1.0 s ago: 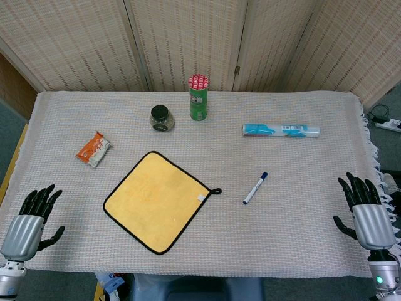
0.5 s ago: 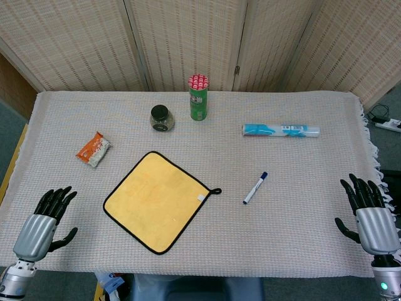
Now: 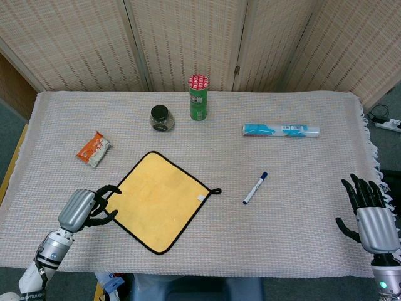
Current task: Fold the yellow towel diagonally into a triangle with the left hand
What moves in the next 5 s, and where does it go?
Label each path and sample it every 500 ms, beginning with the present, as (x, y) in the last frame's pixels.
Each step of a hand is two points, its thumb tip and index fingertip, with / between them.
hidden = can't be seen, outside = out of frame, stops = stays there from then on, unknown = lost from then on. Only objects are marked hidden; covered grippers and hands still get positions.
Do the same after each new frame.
left robot hand: (117, 211)/(122, 193) (131, 177)/(135, 158) (137, 164)/(140, 149) (144, 160)/(147, 150) (150, 159)/(151, 150) (153, 160)/(155, 149) (151, 161)/(152, 151) (152, 162)/(152, 154) (152, 162)/(152, 157) (150, 171)/(151, 166) (147, 189)/(148, 185)
right robot hand: (337, 218)/(342, 180) (333, 220)/(335, 182) (338, 218)/(341, 180) (345, 217)/(349, 179) (347, 216)/(353, 179) (349, 217)/(355, 181) (350, 218)/(356, 181) (350, 218)/(355, 182) (348, 219)/(353, 182) (343, 220)/(347, 183) (339, 222)/(342, 184)

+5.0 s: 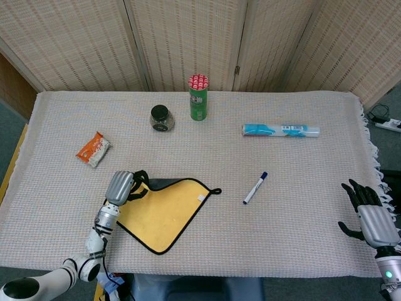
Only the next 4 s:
yellow towel with dark backing: (157, 209) (156, 213) (157, 216) (157, 218) (157, 219) stops
left robot hand: (147, 189)/(148, 185) (143, 218)/(145, 212) (146, 232)/(148, 224) (152, 241)/(152, 234) (156, 247)/(156, 240) (159, 250)/(161, 238) (161, 252)/(166, 232) (155, 256)/(163, 233) (119, 232)/(126, 211)
right robot hand: (339, 222)/(342, 184) (334, 226)/(336, 187) (333, 229)/(335, 189) (346, 228)/(353, 187) (350, 228)/(358, 187) (351, 229)/(361, 187) (352, 228)/(362, 187) (351, 229)/(361, 187) (343, 231)/(349, 191)

